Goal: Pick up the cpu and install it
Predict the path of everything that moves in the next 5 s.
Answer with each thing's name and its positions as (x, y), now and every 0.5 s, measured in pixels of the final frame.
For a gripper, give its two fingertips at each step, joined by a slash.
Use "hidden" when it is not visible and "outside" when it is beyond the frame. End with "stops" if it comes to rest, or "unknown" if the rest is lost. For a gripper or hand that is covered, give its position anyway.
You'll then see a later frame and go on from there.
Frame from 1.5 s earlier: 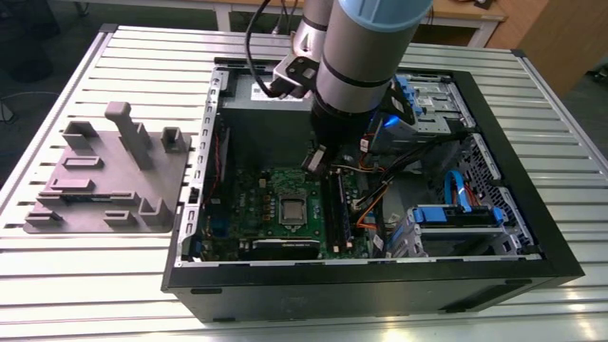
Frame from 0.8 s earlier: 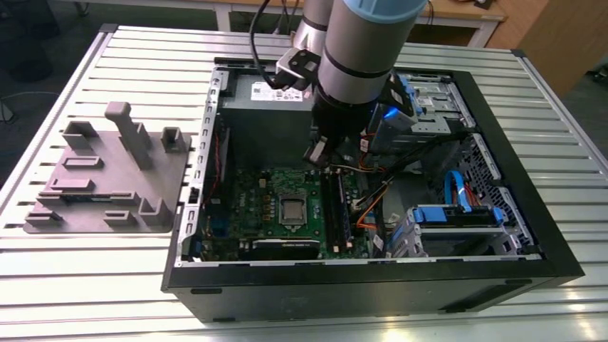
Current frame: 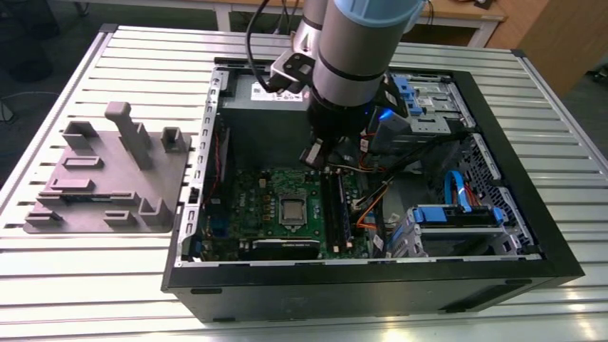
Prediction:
gripper: (321, 167)/(321, 167) (322, 171)/(322, 171) (321, 175)/(321, 175) (319, 178)/(319, 178) (319, 179)/(318, 179) (318, 182)/(318, 182) (319, 186)/(319, 186) stops

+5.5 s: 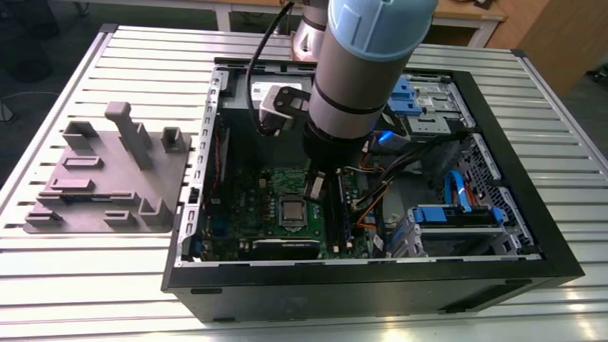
gripper: (318, 194)/(318, 194) (317, 196)/(317, 197) (318, 201)/(318, 201) (317, 203)/(317, 203) (316, 206)/(316, 206) (316, 212)/(316, 212) (316, 215)/(316, 215) (315, 218)/(315, 218) (315, 221)/(315, 221) stops

